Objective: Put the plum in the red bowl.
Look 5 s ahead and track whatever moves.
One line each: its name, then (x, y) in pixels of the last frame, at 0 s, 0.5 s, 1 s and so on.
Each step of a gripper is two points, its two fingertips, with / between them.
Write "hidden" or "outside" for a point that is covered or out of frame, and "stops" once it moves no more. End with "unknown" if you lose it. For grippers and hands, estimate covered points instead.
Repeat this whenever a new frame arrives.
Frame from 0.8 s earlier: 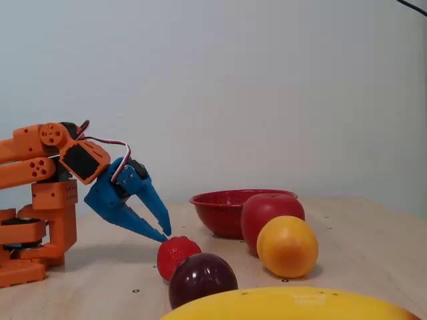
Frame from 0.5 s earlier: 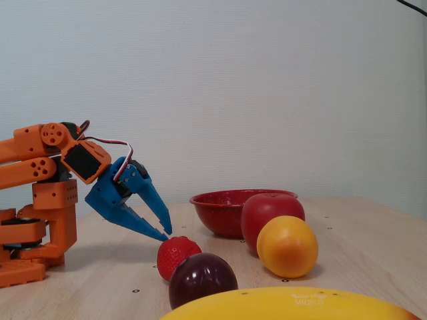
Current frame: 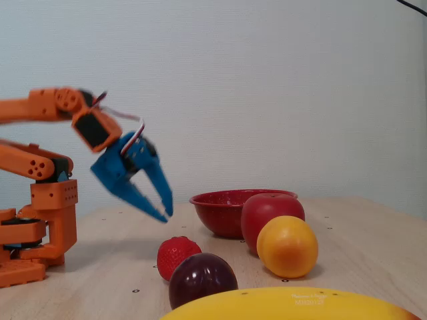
dark purple plum: (204, 286) (204, 286) (204, 286) (204, 286) (204, 286) (204, 286) (211, 286) (218, 286) (214, 251) (258, 147) (250, 163)
blue robot gripper: (165, 221)/(171, 215) (164, 185)/(170, 181) (147, 207)/(202, 198) (143, 240)/(221, 231) (149, 271)/(236, 264) (162, 290)/(248, 284) (173, 299)/(255, 288) (180, 303)/(257, 289) (177, 264)/(254, 253) (230, 164)/(289, 142) (228, 178)/(273, 162)

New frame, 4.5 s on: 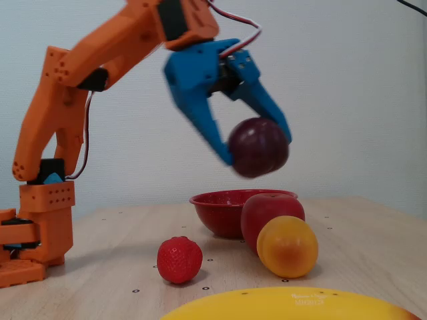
dark purple plum: (258, 147) (250, 163) (242, 178) (235, 192) (233, 200) (235, 207) (239, 207) (240, 207) (244, 206) (244, 206) (238, 207)
blue robot gripper: (230, 164)/(289, 142) (228, 178)/(273, 162) (225, 191)/(257, 181) (225, 197)/(244, 192) (232, 172)/(243, 168) (238, 141)/(243, 137) (195, 150)/(207, 145) (160, 189)/(169, 183) (151, 233)/(155, 227) (151, 252)/(155, 245) (151, 253)/(155, 247)

